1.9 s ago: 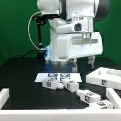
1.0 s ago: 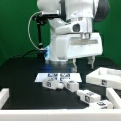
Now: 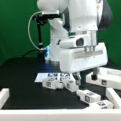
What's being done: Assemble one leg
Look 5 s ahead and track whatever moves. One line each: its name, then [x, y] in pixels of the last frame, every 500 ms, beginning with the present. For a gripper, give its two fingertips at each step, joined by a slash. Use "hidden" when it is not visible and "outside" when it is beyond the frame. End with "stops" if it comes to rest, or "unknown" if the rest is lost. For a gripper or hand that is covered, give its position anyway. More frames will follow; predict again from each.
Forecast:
white table leg: [89, 96] [89, 96] [72, 92] [55, 88] [38, 84] [32, 85] [26, 86] stops
gripper: [81, 85]/[93, 81] [83, 98]/[96, 93] [86, 100]/[93, 97] [76, 95]/[81, 94] [38, 86]/[43, 85] [19, 86]/[25, 85] [18, 88]/[28, 86] [31, 86]/[47, 82] [51, 87]/[69, 83] [60, 87]/[80, 84] [80, 92]/[105, 91]

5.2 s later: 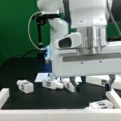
white table leg: [99, 107] [99, 107] [99, 107] [99, 107] [90, 104] [79, 101] [66, 98] [53, 96] [42, 97] [27, 99] [28, 99]
gripper: [80, 92]/[105, 91] [88, 96]/[111, 98] [88, 97]/[110, 100] [91, 103]/[111, 107] [93, 105]/[109, 108] [96, 105]/[105, 107] [65, 96]/[73, 98] [54, 95]/[62, 97] [36, 95]/[44, 96] [25, 98]/[32, 100] [26, 94]/[40, 97]

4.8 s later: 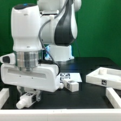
white table leg: [71, 85] [71, 85] [71, 85] [71, 85] [71, 85] [71, 85] [72, 85] [73, 84] [73, 83] [69, 74] [71, 78]
gripper: [25, 98]/[34, 100] [35, 81]/[53, 83] [55, 77]/[73, 79] [67, 75]/[86, 75] [69, 75]/[87, 74] [66, 84]/[83, 84] [66, 86]/[83, 86] [68, 87]/[81, 87] [69, 86]/[76, 86] [66, 77]/[73, 77] [67, 81]/[74, 81]

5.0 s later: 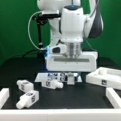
white square tabletop: [110, 78] [110, 78] [110, 78] [110, 78] [110, 78] [110, 78] [110, 78] [102, 68] [91, 59] [80, 63] [77, 70]
gripper: [67, 81]/[74, 81] [66, 79]/[82, 79] [85, 70]/[101, 71] [85, 70]/[99, 72] [86, 75]/[100, 78] [89, 76]/[97, 78] [92, 77]/[94, 77] [79, 64]/[80, 64] [72, 59]/[73, 59] [56, 66]/[58, 66] [52, 74]/[54, 74]

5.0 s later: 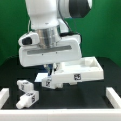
white square tabletop: [77, 70] [79, 86] [79, 88] [83, 93] [86, 98] [87, 101] stops
gripper: [52, 74]/[54, 74] [53, 88]/[55, 87] [53, 91]/[55, 91] [57, 100]/[59, 100] [61, 105]/[63, 105] [57, 104]/[67, 104] [63, 80]/[83, 80] [65, 80]/[85, 80] [73, 73]/[91, 72] [69, 73]/[86, 73] [66, 72]/[82, 74]

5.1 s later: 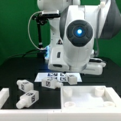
white table leg: [71, 79] [71, 79] [71, 79] [71, 79] [74, 78] [81, 69] [83, 69] [93, 67] [98, 72] [102, 77] [105, 82]
gripper: [66, 74]/[82, 75] [71, 76]/[87, 74] [64, 78]/[79, 77] [65, 78]/[80, 79] [70, 78]/[76, 78] [74, 64]/[82, 64] [79, 70]/[87, 70] [87, 64]/[96, 63] [92, 69]/[101, 69] [95, 72]/[105, 71] [100, 78]/[111, 78]

